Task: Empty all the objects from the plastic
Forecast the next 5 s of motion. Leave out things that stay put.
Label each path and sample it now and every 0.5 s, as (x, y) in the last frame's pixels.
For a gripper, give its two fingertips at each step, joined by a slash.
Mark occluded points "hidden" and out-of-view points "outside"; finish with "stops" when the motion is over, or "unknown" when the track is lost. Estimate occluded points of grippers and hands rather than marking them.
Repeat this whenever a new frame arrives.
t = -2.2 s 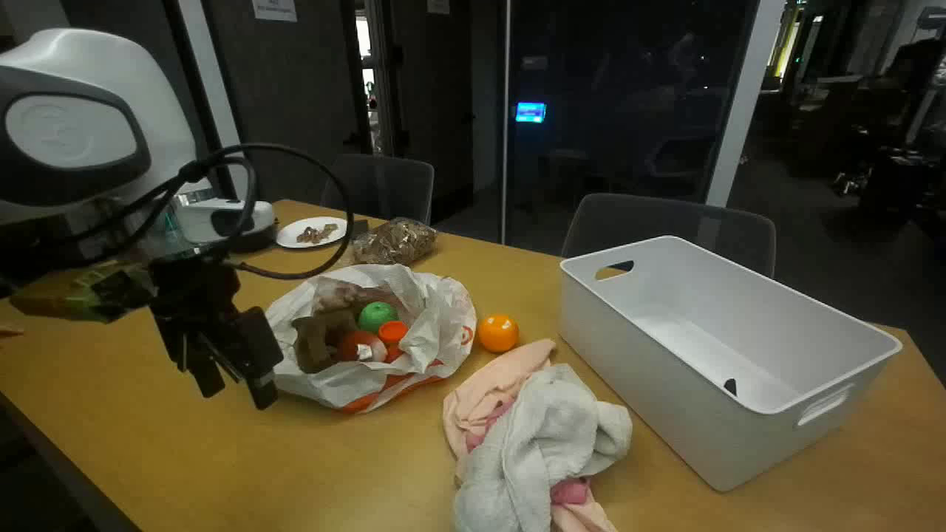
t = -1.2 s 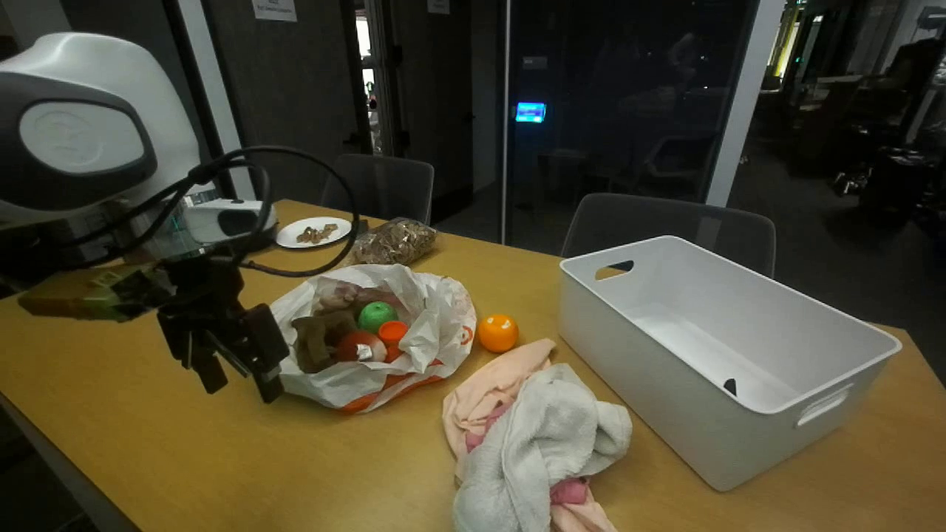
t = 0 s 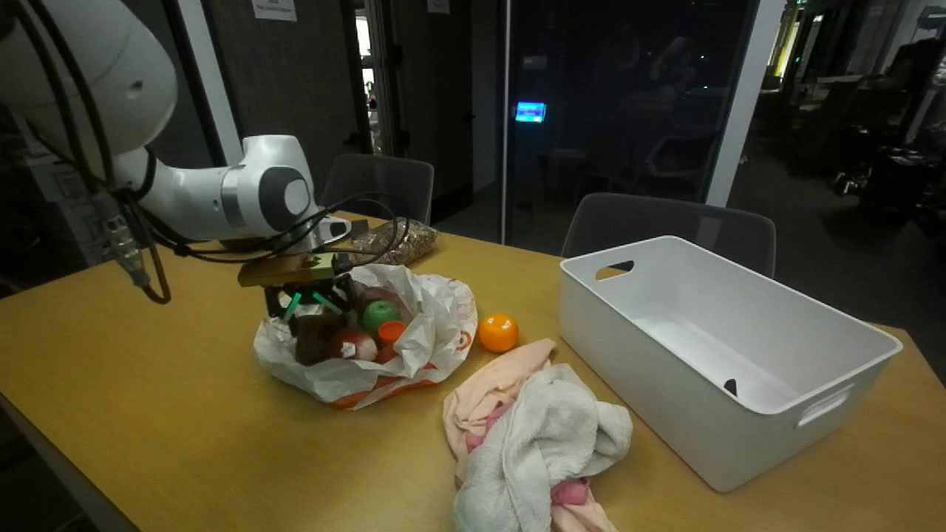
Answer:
brown plush animal: (325, 327) (318, 307) (311, 288) (297, 276) (269, 356) (271, 453) (294, 473) stops
gripper: (344, 329)/(298, 335) (332, 327)/(311, 330) (321, 284)/(314, 284) (285, 263)/(277, 263) (244, 338)/(235, 336) (277, 439)/(241, 434) (344, 348)/(281, 356) (357, 304)/(304, 314) (342, 333)/(293, 329) (357, 347)/(307, 349) (353, 351)/(328, 355)

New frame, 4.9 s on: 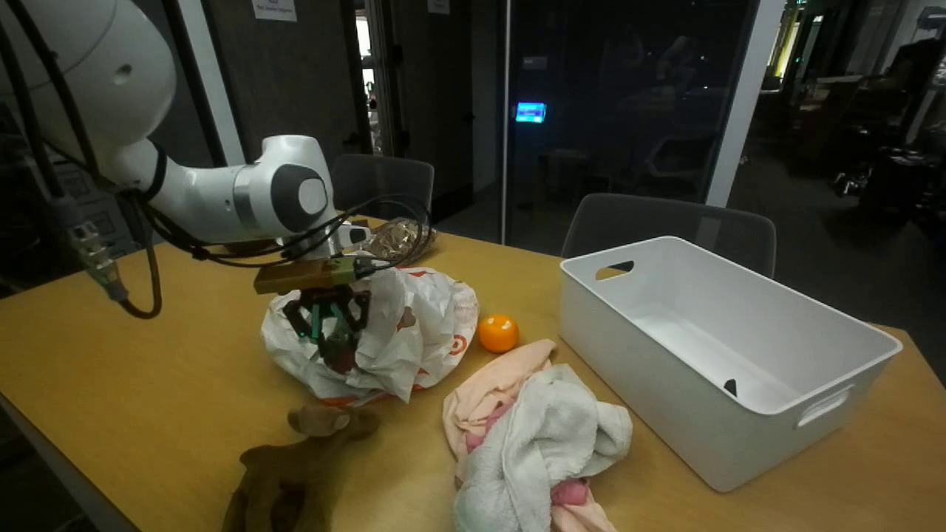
red plush radish with green leaves: (340, 352) (340, 350) (332, 306) (316, 328) (330, 386) (400, 474) stops
gripper: (354, 351)/(325, 355) (344, 348)/(340, 349) (338, 292)/(333, 293) (281, 286)/(274, 284) (314, 353)/(307, 352) (366, 360)/(323, 367) (351, 271)/(298, 282) (348, 281)/(298, 285) (361, 312)/(314, 318) (388, 318)/(344, 331) (397, 302)/(357, 320)

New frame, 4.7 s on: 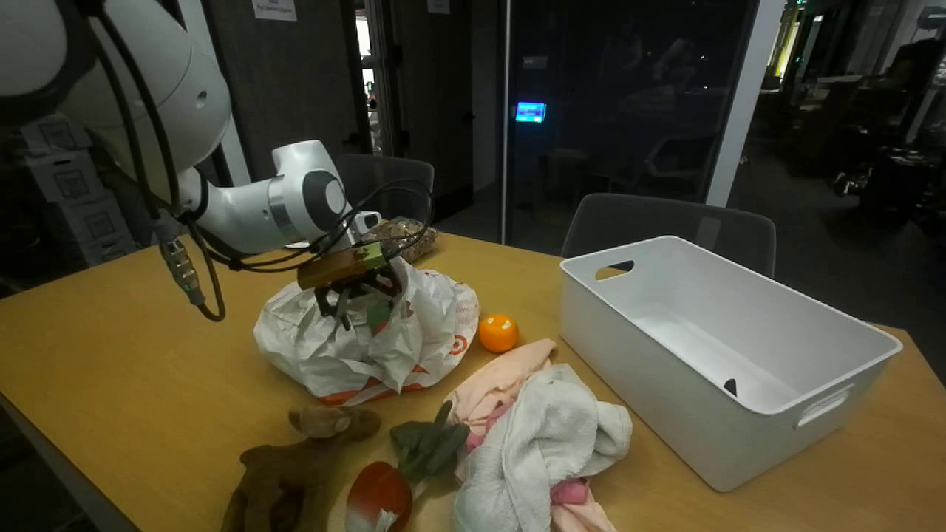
green apple: (381, 316) (384, 311) (365, 312) (344, 314) (329, 322) (343, 369) (357, 415) (367, 446) stops
gripper: (393, 314)/(350, 328) (397, 297)/(359, 318) (401, 299)/(372, 315) (362, 300)/(327, 307) (346, 308)/(304, 311) (349, 330)/(302, 339) (361, 342)/(298, 359) (354, 304)/(300, 317) (330, 324)/(283, 315) (339, 340)/(295, 328) (366, 348)/(324, 342)

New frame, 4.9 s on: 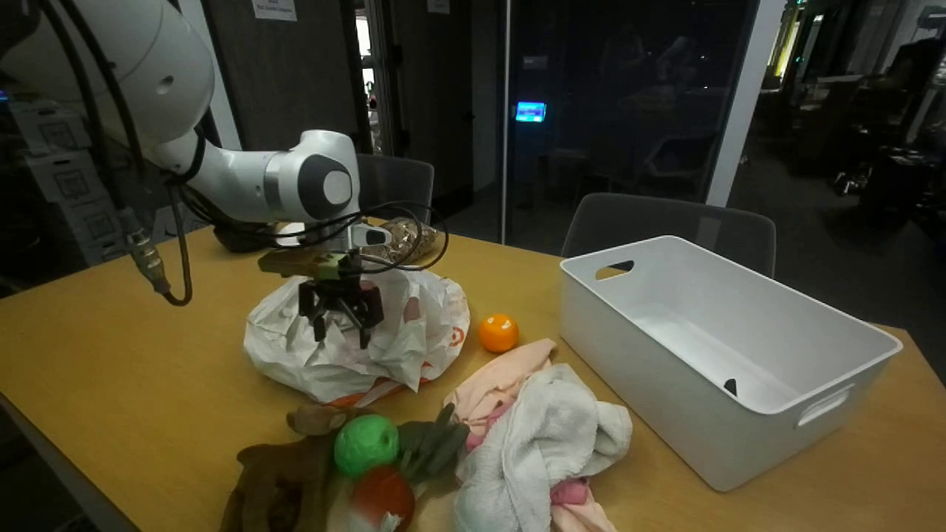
small red fruit: hidden hidden hidden (380, 353) (378, 353) (378, 353) (378, 354) (376, 352) (332, 344) (328, 357) (371, 384)
gripper: (364, 348)/(322, 342) (381, 345)/(340, 342) (394, 352)/(353, 350) (394, 346)/(355, 344) (387, 347)/(365, 347) (393, 350)/(364, 350) (397, 356)/(357, 356) (389, 357)/(367, 357) (337, 341)/(312, 339) (344, 360)/(315, 363) (385, 358)/(337, 370)

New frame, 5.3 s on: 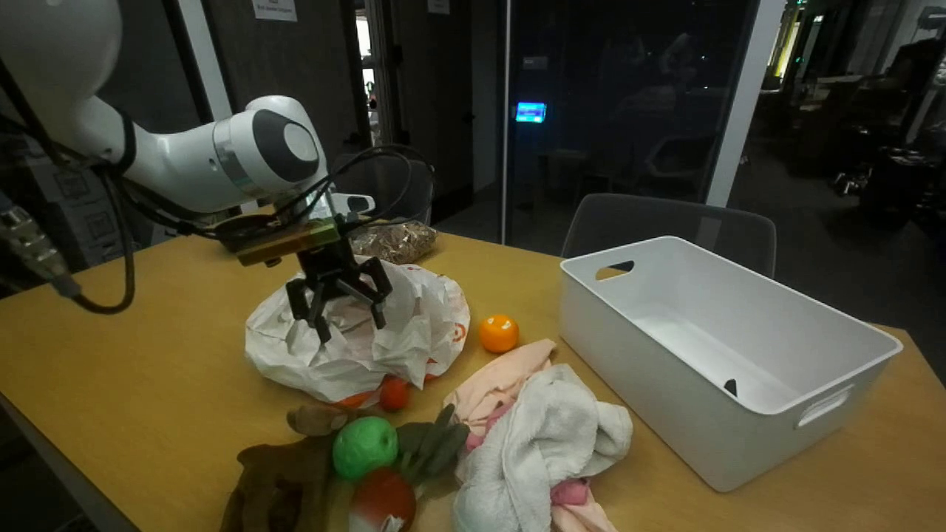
yellow tub with orange lid: hidden hidden hidden hidden (381, 334) (367, 327) (352, 321) (339, 334) (387, 367) (422, 368) (418, 371)
gripper: (381, 328)/(330, 342) (351, 320)/(305, 314) (355, 347)/(314, 334) (389, 351)/(347, 349) (399, 336)/(361, 338) (391, 338)/(370, 339) (367, 329)/(343, 329) (353, 338)/(326, 340) (404, 371)/(377, 380) (440, 369)/(415, 377) (434, 380)/(409, 380)

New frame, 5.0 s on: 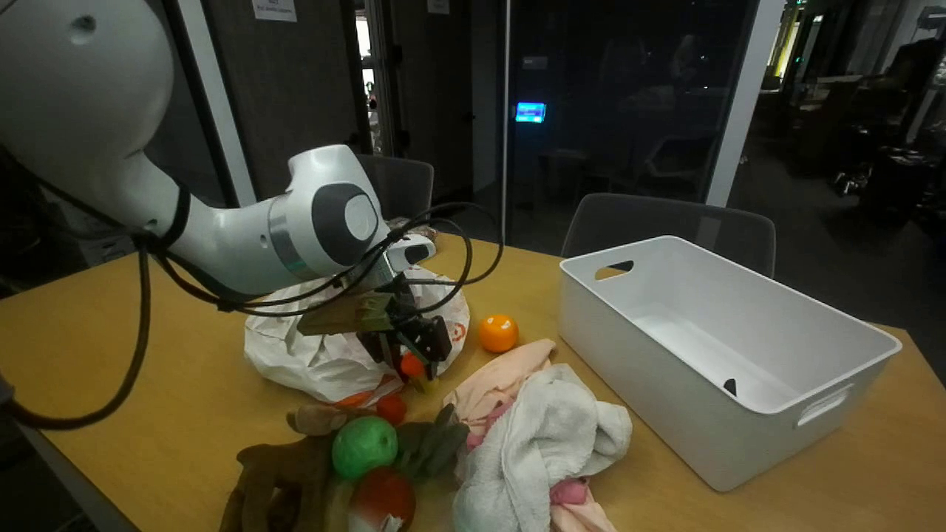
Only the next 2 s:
yellow tub with orange lid: (418, 371) (406, 379) (410, 384) (415, 389) (418, 393)
gripper: (434, 380)/(409, 380) (422, 392)/(397, 389) (434, 391)/(389, 385) (420, 382)/(370, 375) (370, 335)/(317, 328)

